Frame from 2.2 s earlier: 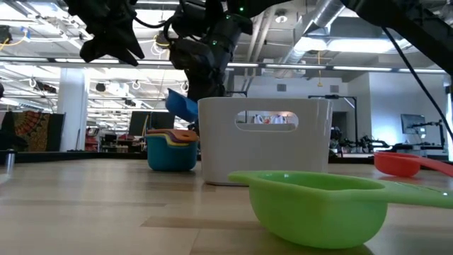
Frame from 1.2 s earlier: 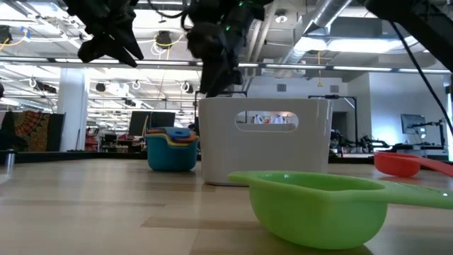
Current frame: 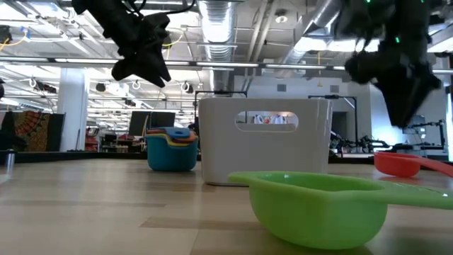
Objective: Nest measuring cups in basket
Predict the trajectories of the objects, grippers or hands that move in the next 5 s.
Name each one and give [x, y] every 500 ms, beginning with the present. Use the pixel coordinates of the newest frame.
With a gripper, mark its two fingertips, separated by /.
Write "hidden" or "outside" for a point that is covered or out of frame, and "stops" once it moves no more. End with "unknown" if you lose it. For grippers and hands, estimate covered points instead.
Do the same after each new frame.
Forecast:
red measuring cup: [405, 164] [406, 165] [351, 125] [272, 79] [196, 67] [178, 87] [174, 114] [176, 125] [175, 129] [174, 132] [174, 132]
robot's left gripper: [166, 84]/[170, 79] [165, 86]/[169, 81] [161, 85]/[165, 79] [148, 68]/[152, 63] [135, 72]/[139, 68] [131, 75]/[136, 70] [130, 76]/[135, 71] [128, 77]/[133, 72] [128, 77]/[133, 72] [132, 77]/[138, 70] [143, 111]/[158, 101]
robot's right gripper: [393, 123]/[399, 124] [405, 163]/[416, 164] [352, 138]/[353, 139] [280, 87]/[280, 87] [198, 70]/[198, 71] [174, 105]/[174, 106] [176, 121]/[178, 122] [173, 119]/[182, 125] [180, 118]/[188, 123] [202, 44]/[208, 55] [240, 50]/[247, 64]

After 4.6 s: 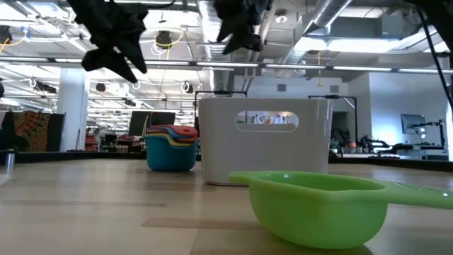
blue measuring cup: [172, 139] [172, 139] [172, 139] [191, 140] [175, 113] [191, 80] [242, 57] [255, 61] [185, 76] [136, 122] [125, 134]
red measuring cup: [174, 132] [174, 132] [174, 132] [191, 132] [173, 104] [186, 70] [238, 47] [254, 50] [184, 66] [132, 111] [120, 123]
teal measuring cup: [172, 152] [172, 152] [172, 152] [193, 154] [179, 130] [196, 98] [248, 76] [256, 79] [186, 92] [139, 140] [129, 153]
yellow measuring cup: [171, 147] [171, 147] [171, 147] [191, 148] [177, 123] [194, 91] [246, 69] [255, 72] [185, 86] [137, 133] [127, 146]
purple measuring cup: [172, 143] [172, 143] [172, 143] [191, 145] [177, 119] [193, 87] [245, 65] [255, 68] [185, 82] [137, 129] [126, 142]
orange measuring cup: [173, 140] [173, 140] [173, 140] [191, 142] [176, 116] [192, 83] [243, 60] [255, 64] [185, 78] [136, 125] [125, 137]
white plastic basket: [265, 142] [265, 142] [265, 142] [276, 142] [276, 142] [276, 142] [276, 142] [276, 142] [276, 142] [276, 142] [270, 142]
robot's left gripper: [136, 80]/[144, 71] [146, 117]/[162, 107] [155, 151]/[172, 141] [162, 168]/[170, 164] [163, 156]/[167, 153] [187, 96]/[190, 93] [249, 81]/[253, 77] [249, 86]/[254, 82] [181, 78]/[186, 76] [132, 137]/[137, 136] [120, 146]/[124, 144]
robot's right gripper: [213, 41]/[219, 54] [239, 53]/[245, 67] [245, 65]/[251, 81] [251, 39]/[257, 55] [265, 27]/[271, 42] [287, 18]/[295, 31] [314, 7]/[325, 18] outside/[342, 10] [330, 47]/[334, 60] [343, 58]/[350, 79] [329, 48]/[340, 84]

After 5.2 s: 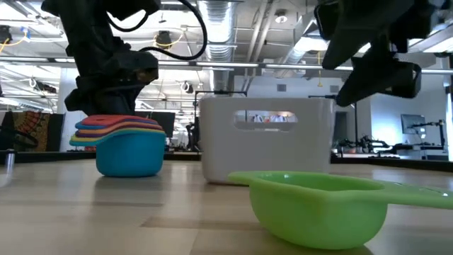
green measuring cup: [326, 205] [326, 205] [338, 191] [395, 191] [314, 137] [211, 74] [153, 58] [137, 75] [120, 97] [120, 111] [113, 119]
white plastic basket: [266, 142] [253, 141] stops
robot's left gripper: [118, 146]/[125, 143] [129, 100]/[141, 86] [131, 79]/[142, 59] [128, 79]/[140, 59] [123, 76]/[135, 56] [116, 59]/[126, 41] [114, 61]/[125, 45] [110, 64]/[122, 48] stops
robot's right gripper: [336, 72]/[347, 109] [386, 113]/[376, 157] [324, 171]/[324, 184] [381, 206]/[378, 207] [241, 34]/[241, 36] [170, 43]/[171, 44] [171, 60]/[172, 61] [160, 80]/[160, 80] [141, 98]/[142, 99] [144, 104]/[150, 109] [135, 89]/[153, 108]

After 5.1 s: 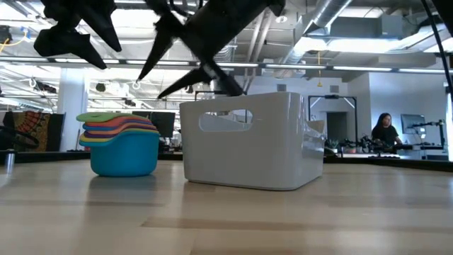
blue measuring cup: [122, 135] [122, 135] [121, 136] [121, 136] [125, 135] [137, 128] [122, 107] [133, 76] [206, 54] [261, 44] [249, 90]
red measuring cup: [119, 127] [119, 127] [119, 128] [120, 128] [124, 127] [134, 119] [119, 98] [131, 66] [203, 44] [259, 35] [248, 82]
green measuring cup: [112, 120] [112, 120] [112, 120] [114, 120] [118, 119] [128, 110] [115, 89] [126, 56] [198, 35] [254, 28] [247, 75]
teal measuring cup: [123, 154] [123, 154] [122, 154] [122, 154] [126, 154] [139, 150] [127, 137] [140, 107] [211, 82] [265, 69] [249, 111]
yellow measuring cup: [122, 147] [122, 147] [121, 147] [121, 147] [126, 147] [138, 142] [125, 125] [137, 94] [209, 70] [264, 59] [249, 102]
purple measuring cup: [122, 142] [122, 142] [121, 143] [121, 143] [126, 142] [138, 137] [124, 118] [136, 87] [208, 64] [263, 53] [249, 97]
orange measuring cup: [122, 139] [122, 139] [121, 139] [121, 139] [126, 138] [137, 132] [123, 112] [135, 82] [207, 58] [263, 49] [249, 93]
robot's left gripper: [109, 64]/[121, 48] [107, 91]/[121, 75] [115, 135]/[132, 109] [108, 151]/[127, 126] [112, 150]/[125, 136] [115, 170]/[125, 159] [119, 143]/[125, 135] [134, 104]/[139, 94] [200, 43]/[204, 33] [268, 64]/[272, 55] [261, 129]/[266, 124]
robot's right gripper: [138, 82]/[156, 101] [209, 28]/[222, 51] outside/[268, 6] outside/[273, 5] outside/[274, 7] outside/[277, 0] outside outside outside outside outside

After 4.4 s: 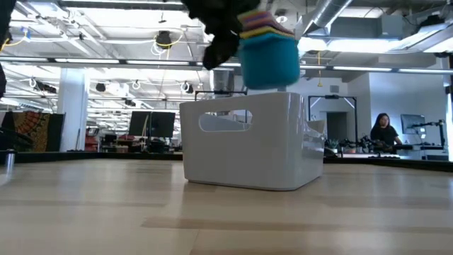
blue measuring cup: [264, 35] [251, 80] [238, 126] [229, 135] stops
red measuring cup: [261, 26] [250, 73] [239, 119] [231, 129] stops
green measuring cup: [256, 18] [248, 66] [241, 113] [235, 125] stops
teal measuring cup: [268, 61] [252, 103] [237, 145] [228, 153] hidden hidden hidden hidden hidden hidden hidden
yellow measuring cup: [267, 50] [252, 93] [237, 137] [228, 145] stops
purple measuring cup: [266, 45] [252, 88] [238, 132] [228, 141] stops
orange measuring cup: [265, 40] [252, 84] [238, 129] [228, 137] stops
white plastic basket: [252, 141] [245, 142] [237, 143] [229, 144] stops
robot's left gripper: [261, 56]/[265, 47] [265, 119]/[270, 113] [233, 141]/[239, 138] [217, 139]/[224, 137] [216, 133]/[226, 129] [225, 75]/[233, 67] [191, 24]/[192, 16] outside [111, 37]/[111, 37] [110, 52]/[110, 52] [115, 62]/[115, 62]
robot's right gripper: outside outside outside outside outside outside outside outside outside [366, 18]/[366, 19] [363, 30]/[363, 30]

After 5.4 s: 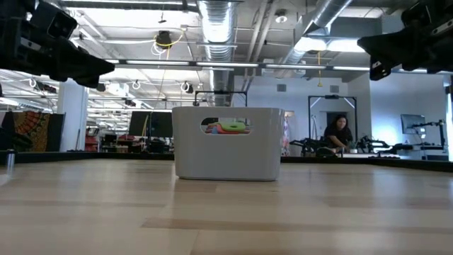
robot's left gripper: [111, 65]/[111, 65] [106, 48]/[106, 48] [111, 52]/[111, 52] [105, 65]/[105, 65] stops
robot's right gripper: [360, 40]/[360, 41] [364, 34]/[364, 34] [365, 38]/[365, 38] [365, 56]/[364, 56] [365, 57]/[364, 58] stops

